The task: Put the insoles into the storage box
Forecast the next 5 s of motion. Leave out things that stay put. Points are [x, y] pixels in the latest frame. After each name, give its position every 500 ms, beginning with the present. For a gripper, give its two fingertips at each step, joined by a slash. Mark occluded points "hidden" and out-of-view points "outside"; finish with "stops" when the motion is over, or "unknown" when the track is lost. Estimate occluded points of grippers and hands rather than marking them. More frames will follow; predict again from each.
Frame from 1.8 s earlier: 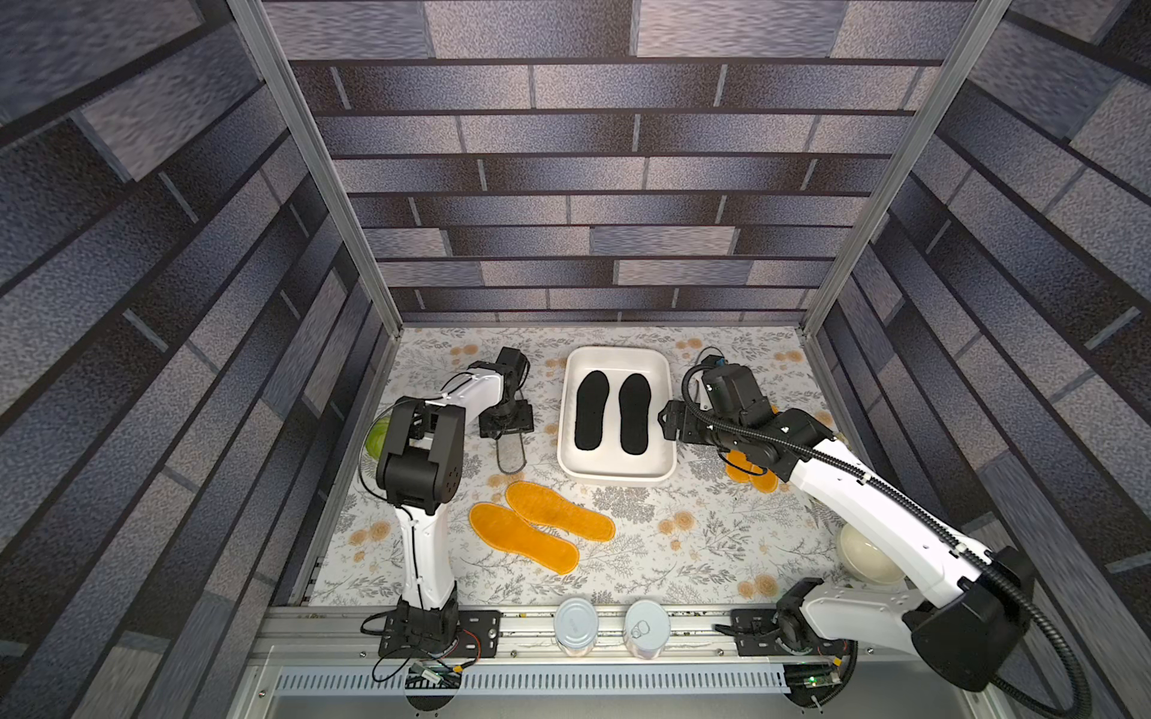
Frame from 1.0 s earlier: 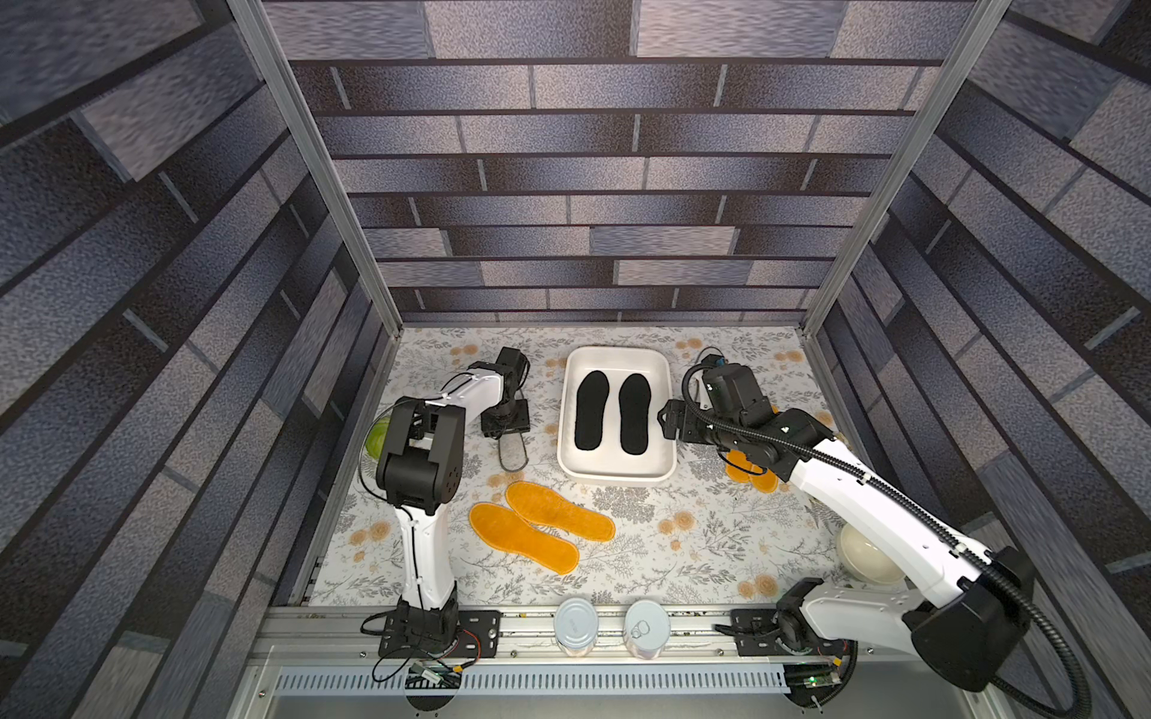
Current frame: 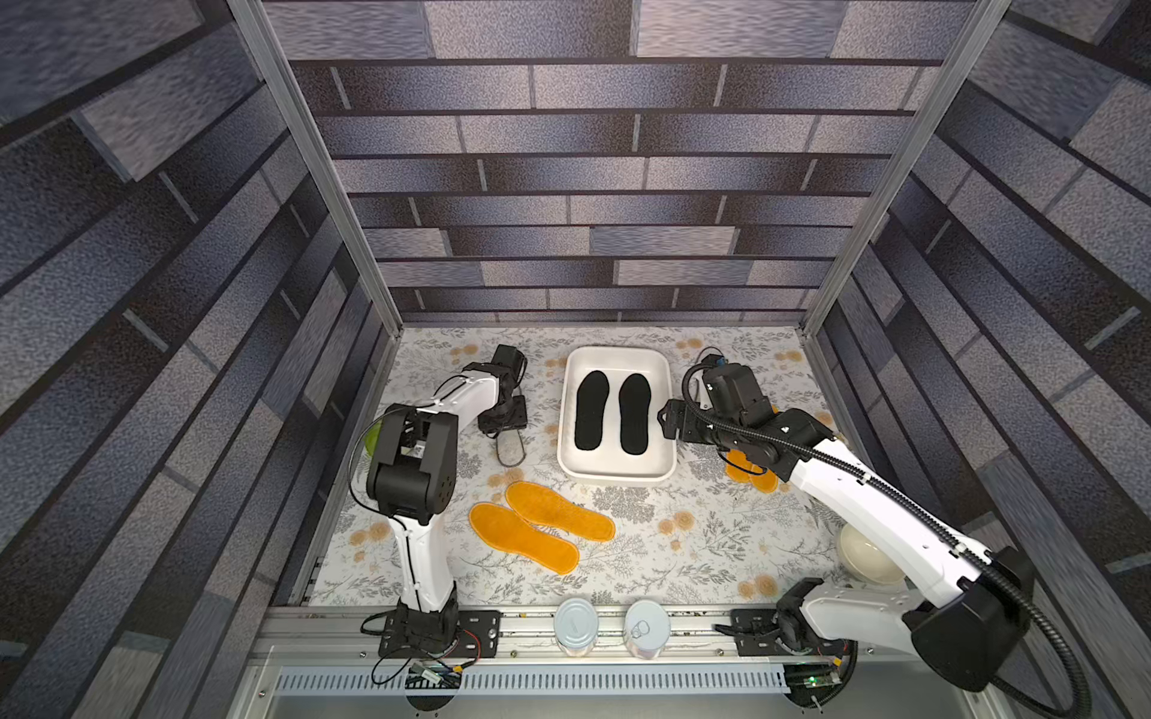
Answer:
grey insole with dark rim: [509, 422] [513, 402] [547, 364] [575, 371] [597, 389] [594, 394] [589, 396] [586, 399] stops
robot's left gripper: [497, 428]/[517, 425] [498, 411]/[519, 408] [532, 371]/[556, 370] [575, 374]/[598, 377] [585, 394]/[608, 399] [584, 399]/[607, 404] [579, 411]/[601, 414] stops
robot's right gripper: [660, 415]/[701, 419] [661, 416]/[701, 421] [665, 419]/[705, 425] [674, 425]/[714, 433] stops

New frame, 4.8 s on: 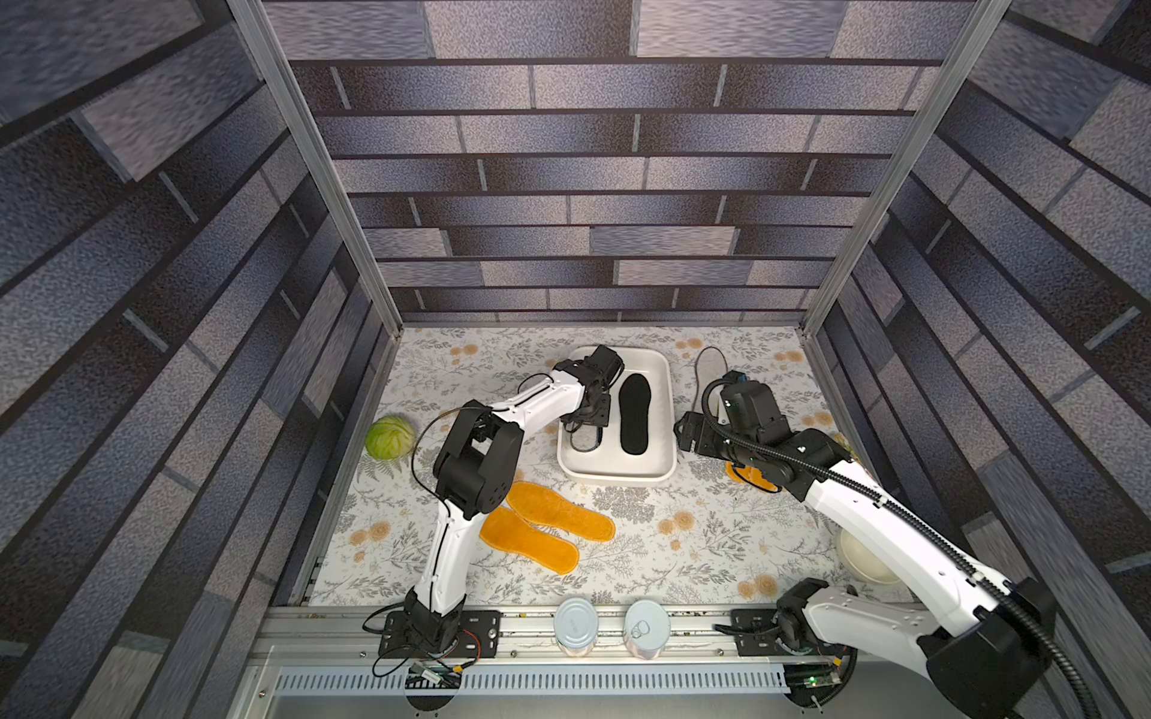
robot's left gripper: [576, 416]/[600, 418] [576, 417]/[600, 419] [577, 416]/[603, 419] [580, 403]/[616, 405] [565, 400]/[608, 398] [554, 409]/[596, 404] stops
robot's right gripper: [677, 427]/[717, 436] [677, 427]/[717, 436] [677, 427]/[718, 436] [685, 424]/[730, 437] [694, 382]/[738, 394] [692, 388]/[731, 398] [694, 383]/[729, 393] [692, 382]/[724, 390] [693, 385]/[723, 393] stops

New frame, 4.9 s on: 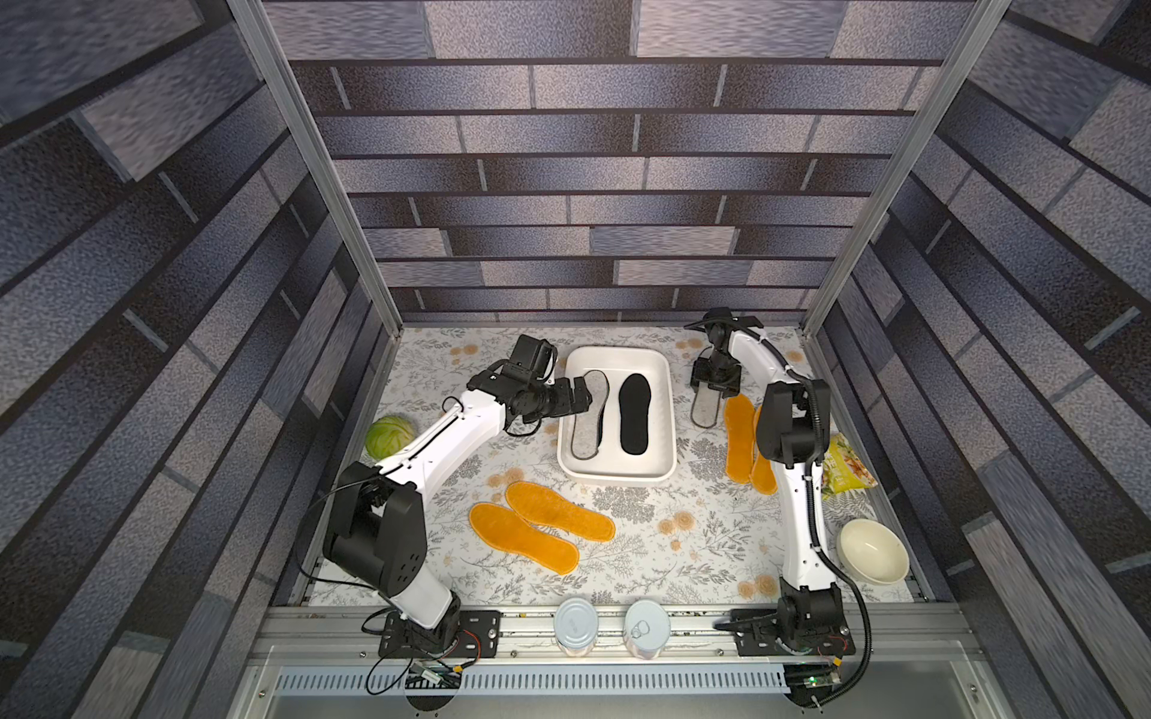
grey insole with dark rim: [709, 386] [710, 378] [712, 370] [693, 369] [662, 372] [640, 394] [636, 404] [635, 409] stops
robot's right gripper: [699, 390]/[725, 396] [704, 390]/[719, 394] [704, 380]/[718, 383] [708, 354]/[721, 357] [654, 371]/[668, 372] [632, 399]/[647, 401] [630, 414]/[645, 415] stops

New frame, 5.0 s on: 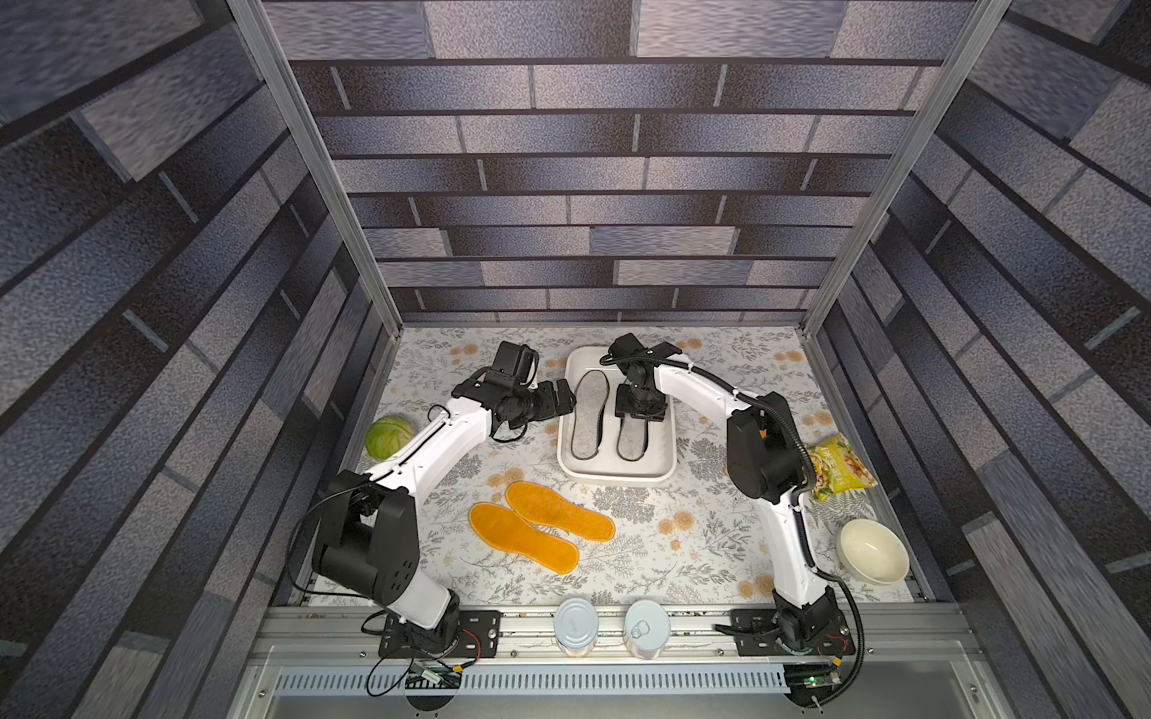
robot's left gripper: [536, 412]/[574, 400] [536, 412]/[574, 400] [533, 412]/[572, 401] [511, 419]/[550, 403] [504, 433]/[543, 414] [492, 464]/[532, 440] [489, 484]/[529, 456] [500, 481]/[538, 454] [496, 487]/[531, 458] stops
robot's right gripper: [624, 415]/[649, 418] [623, 412]/[651, 415] [623, 408]/[655, 412] [622, 407]/[653, 406] [636, 427]/[667, 424] [637, 448]/[666, 444] [640, 454]/[667, 448] [640, 466]/[667, 459] [629, 476]/[654, 467] [614, 486]/[639, 474] [612, 483]/[637, 469]

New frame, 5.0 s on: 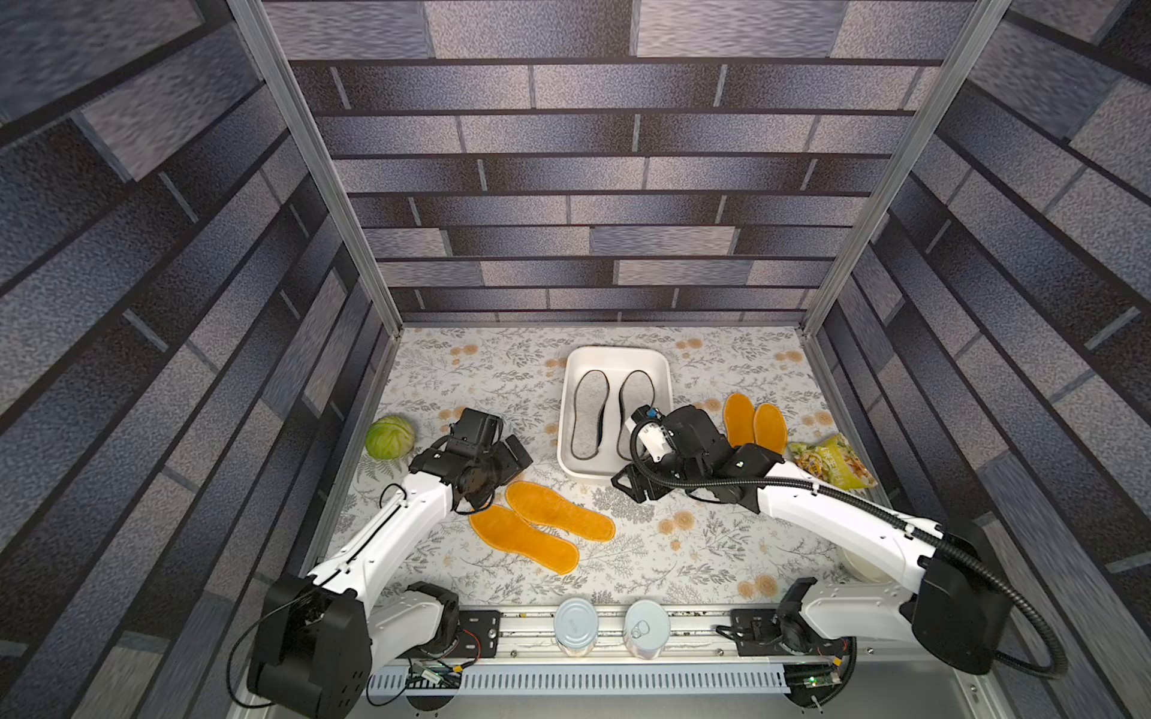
robot's right gripper: [612, 483]/[637, 469] [611, 477]/[637, 462] [609, 480]/[634, 464] [598, 494]/[622, 474] [585, 509]/[607, 484] [579, 516]/[600, 488] [577, 526]/[595, 498] [571, 524]/[590, 496] [568, 533]/[584, 505] stops

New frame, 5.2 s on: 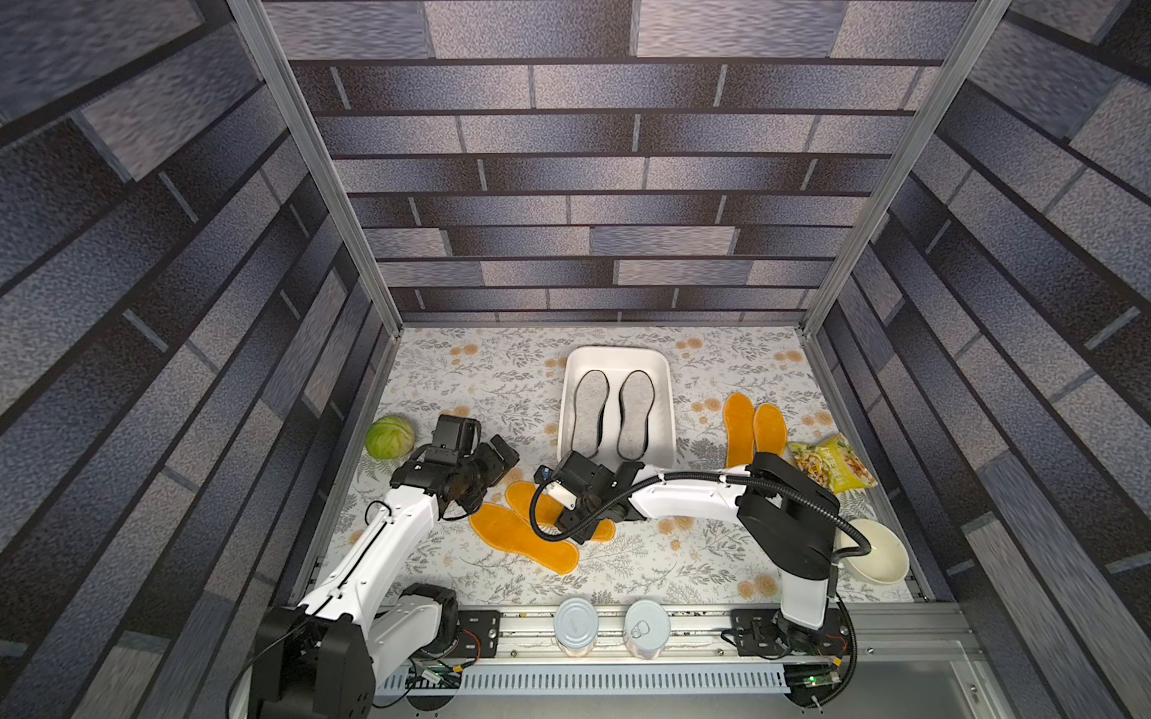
orange insole: [559, 510] [558, 509] [558, 507] [558, 505] [558, 503] [558, 500] [557, 496] [556, 493] [554, 487] [552, 478] [552, 464]
robot's left gripper: [486, 489]/[517, 455] [487, 489]/[518, 455] [487, 488]/[517, 455] [487, 488]/[517, 455] [487, 488]/[517, 455] [483, 486]/[513, 452] [481, 486]/[510, 451] [481, 486]/[510, 451] [477, 481]/[505, 446] [469, 476]/[496, 439] [470, 475]/[496, 438]
robot's right gripper: [561, 531]/[576, 504] [557, 530]/[572, 503] [558, 527]/[570, 506] [559, 523]/[570, 504] [559, 520]/[570, 501] [558, 517]/[569, 498] [558, 514]/[569, 495] [557, 509]/[567, 491] [555, 505]/[566, 486] [554, 496]/[565, 478] [552, 476]/[565, 458]

